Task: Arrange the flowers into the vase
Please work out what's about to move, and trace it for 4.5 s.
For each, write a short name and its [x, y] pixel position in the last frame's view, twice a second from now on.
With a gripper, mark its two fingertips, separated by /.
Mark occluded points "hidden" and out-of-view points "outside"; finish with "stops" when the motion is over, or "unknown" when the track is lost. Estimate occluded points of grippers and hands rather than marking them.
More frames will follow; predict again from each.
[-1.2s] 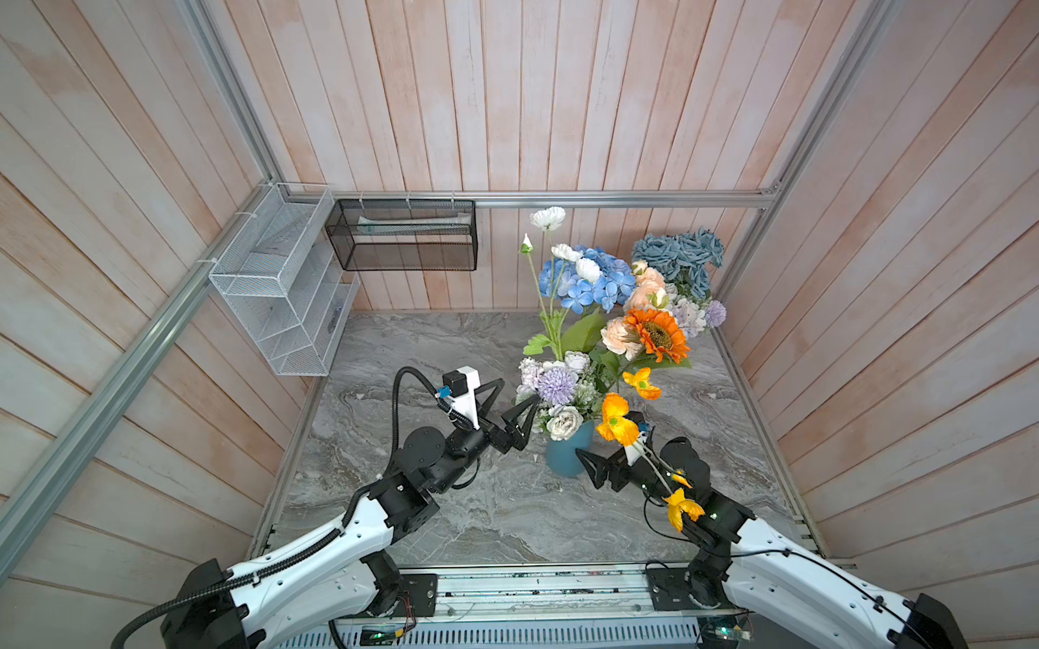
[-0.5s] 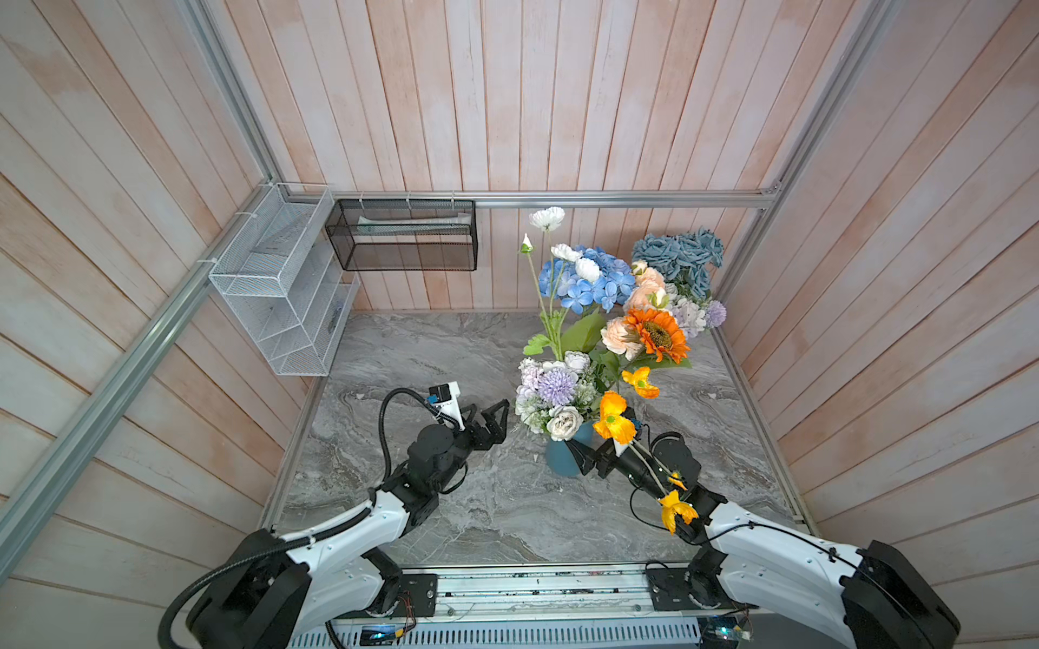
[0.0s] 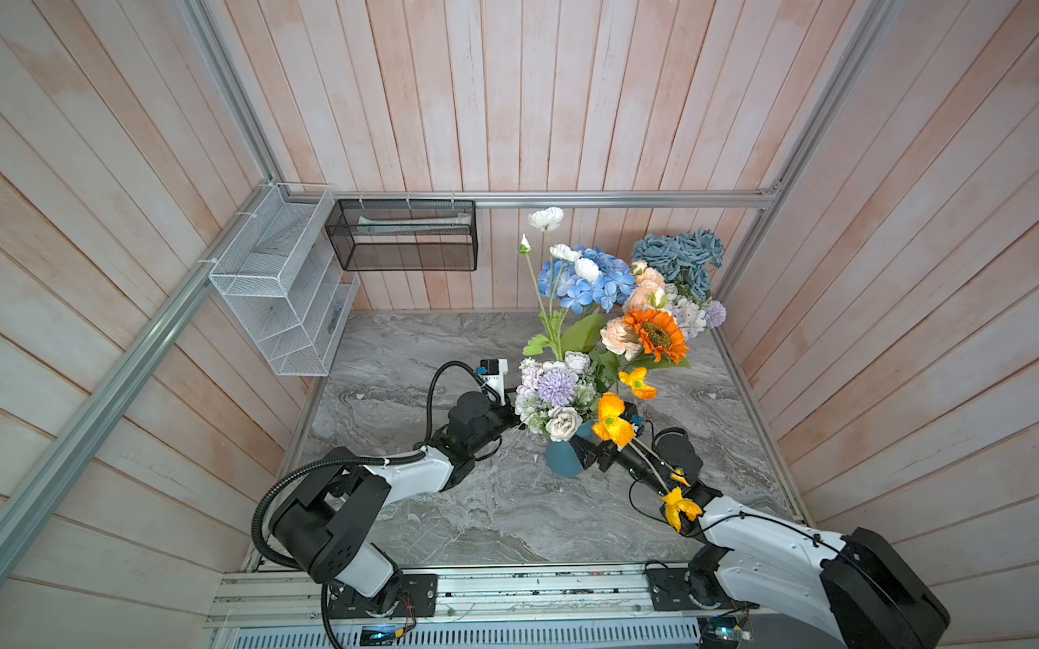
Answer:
teal vase: [568, 443] [570, 443] [565, 433] [553, 409] [533, 372] [528, 362] stops
mixed bouquet with orange sunflower: [597, 341] [606, 344] [576, 331] [550, 309] [532, 277] [530, 267] stops
robot's left gripper: [525, 389]/[552, 391] [536, 398]/[563, 401] [510, 387]/[538, 389] [437, 399]/[468, 391] [436, 405]/[467, 396] [436, 406]/[466, 397] [434, 406]/[465, 397] [417, 401]/[451, 392] [384, 397]/[426, 386] [378, 400]/[419, 394]
robot's right gripper: [565, 431]/[594, 404] [555, 430]/[580, 402] [553, 424]/[574, 400] [529, 394]/[550, 371] [513, 350]/[535, 331] [508, 345]/[531, 325] [520, 351]/[548, 327] [549, 388]/[579, 365] [633, 379]/[674, 375] [649, 393]/[689, 392]

